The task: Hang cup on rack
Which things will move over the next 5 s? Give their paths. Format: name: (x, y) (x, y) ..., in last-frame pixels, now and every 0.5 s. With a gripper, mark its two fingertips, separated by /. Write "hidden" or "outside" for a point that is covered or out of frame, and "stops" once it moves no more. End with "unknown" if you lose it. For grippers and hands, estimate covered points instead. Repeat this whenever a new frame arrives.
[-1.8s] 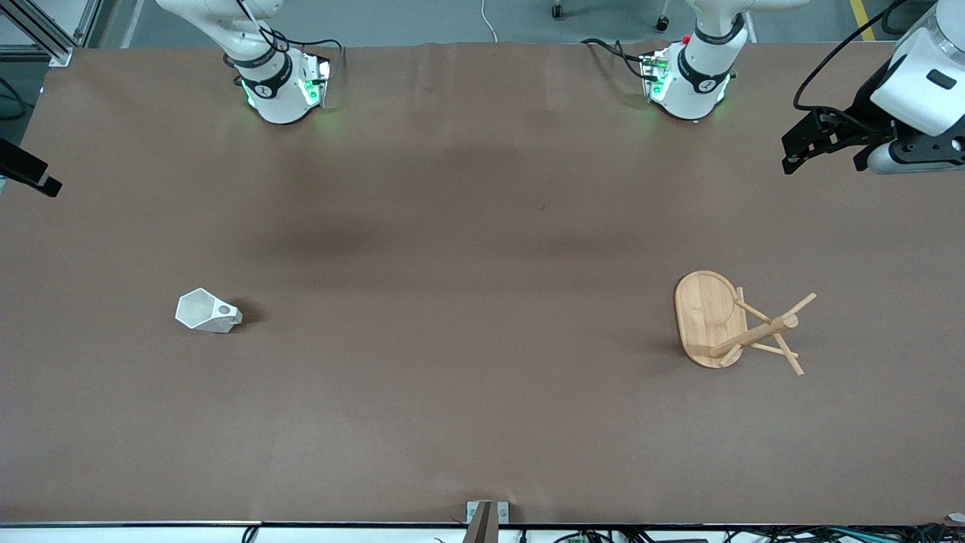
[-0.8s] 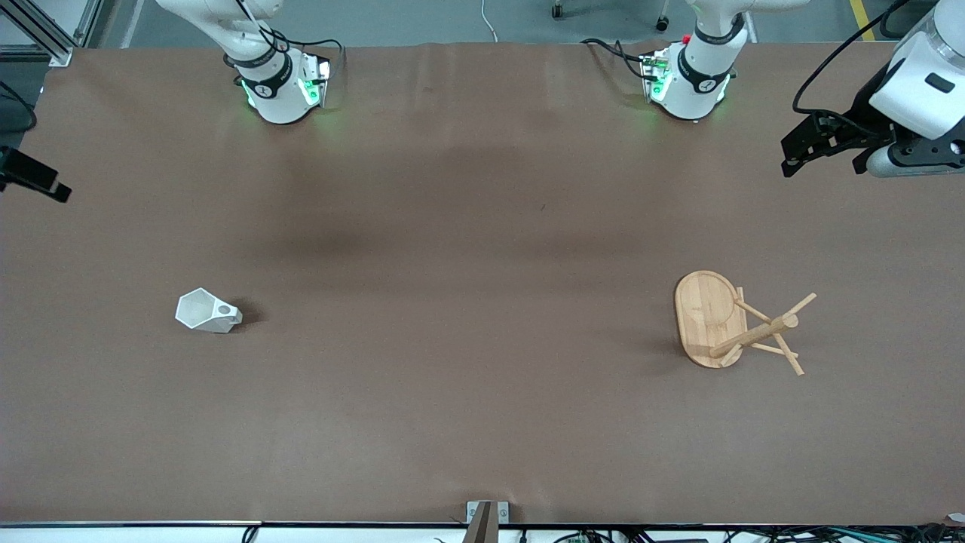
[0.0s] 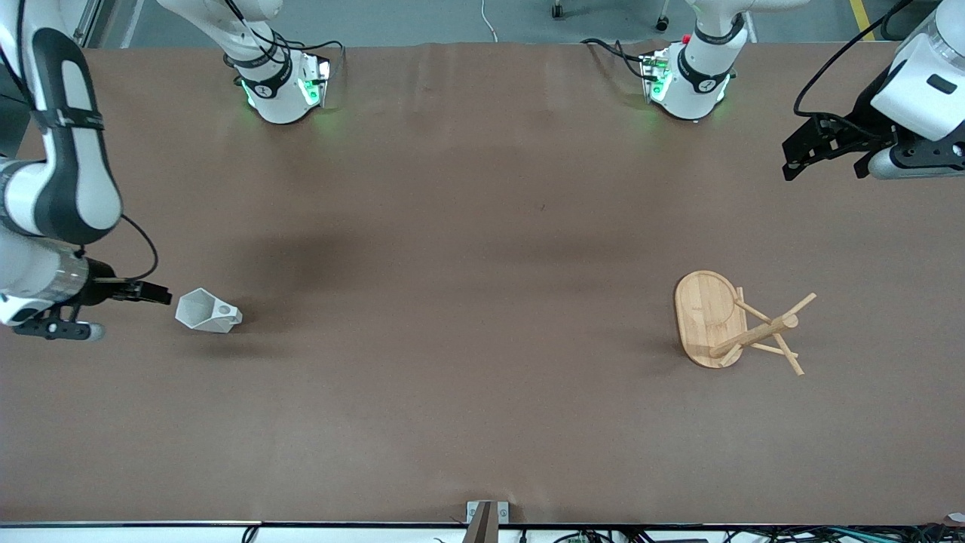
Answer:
white faceted cup: (207, 311) (207, 311) (207, 311) (207, 311) (215, 310) (245, 305) (365, 274) (469, 232) (498, 213) (527, 194) (533, 189)
robot's left gripper: (785, 184)/(848, 182) (778, 191)/(841, 190) (778, 202)/(841, 202) (781, 199)/(845, 200) (781, 199)/(846, 200) (783, 198)/(848, 201) (764, 186)/(829, 204) (742, 164)/(795, 204) (695, 122)/(727, 177) (612, 91)/(632, 148) (582, 120)/(599, 176)
robot's right gripper: (122, 295)/(165, 299) (157, 301)/(196, 303) (171, 308)/(195, 308) (179, 311)/(195, 311) (187, 310)/(188, 310) (221, 306)/(223, 306) (355, 280)/(357, 279) (464, 228)/(465, 228) (507, 198)/(507, 198) (514, 194)/(515, 194) (516, 192)/(517, 192)

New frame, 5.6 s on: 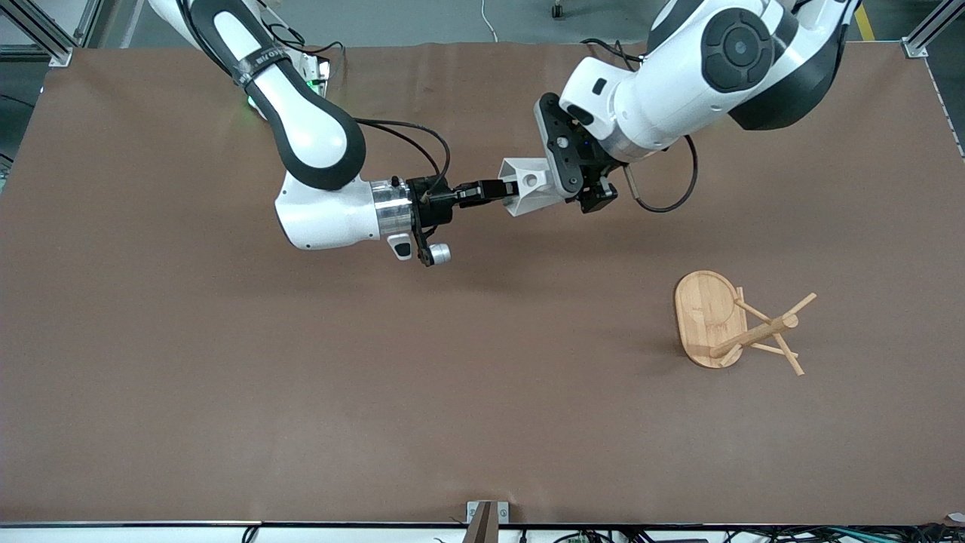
white faceted cup: (538, 184) (540, 184) (540, 184) (540, 184) (551, 199) (596, 235) (655, 269) (686, 288) (713, 301) (729, 304) (735, 308)
robot's left gripper: (555, 149)/(570, 202) (551, 152)/(566, 205) (549, 164)/(561, 205) (549, 166)/(561, 205) (559, 174)/(571, 212) (600, 206)/(627, 234) (650, 240)/(681, 261) (682, 263)/(714, 279) (693, 274)/(724, 288) (707, 278)/(738, 290) (714, 281)/(745, 291)
robot's right gripper: (525, 186)/(525, 186) (526, 185)/(527, 184) (526, 186)/(526, 186) (525, 187)/(528, 186) (486, 218)/(501, 215) (360, 262)/(392, 264) (191, 262)/(236, 271) (57, 205)/(113, 214) outside/(55, 181) stops

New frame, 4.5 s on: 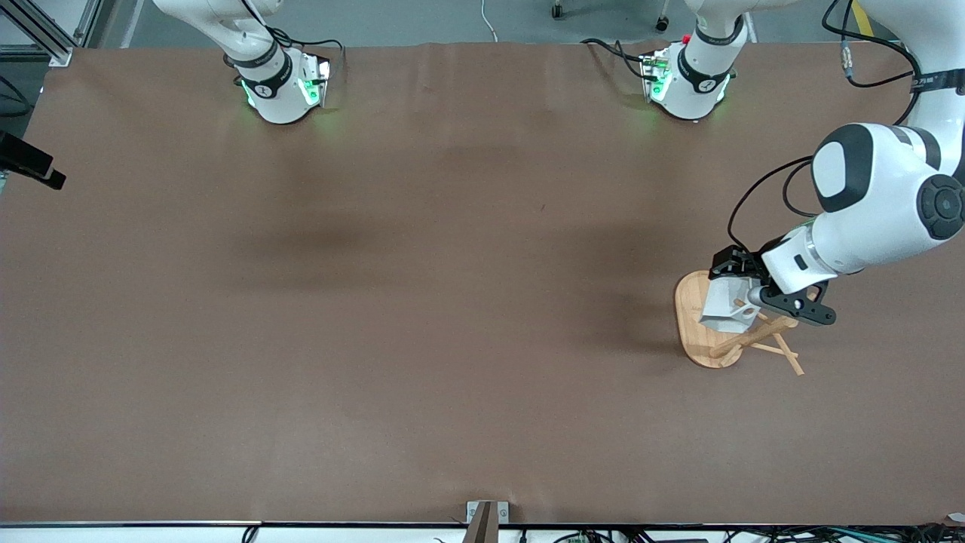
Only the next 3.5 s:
white faceted cup: (730, 305) (736, 308) (739, 330) stops
robot's left gripper: (709, 278)/(740, 290) (714, 281)/(745, 291) (728, 279)/(770, 292) (744, 236)/(795, 242) (765, 194)/(826, 199) (788, 177)/(852, 183) (792, 168)/(856, 171) (799, 169)/(865, 171)

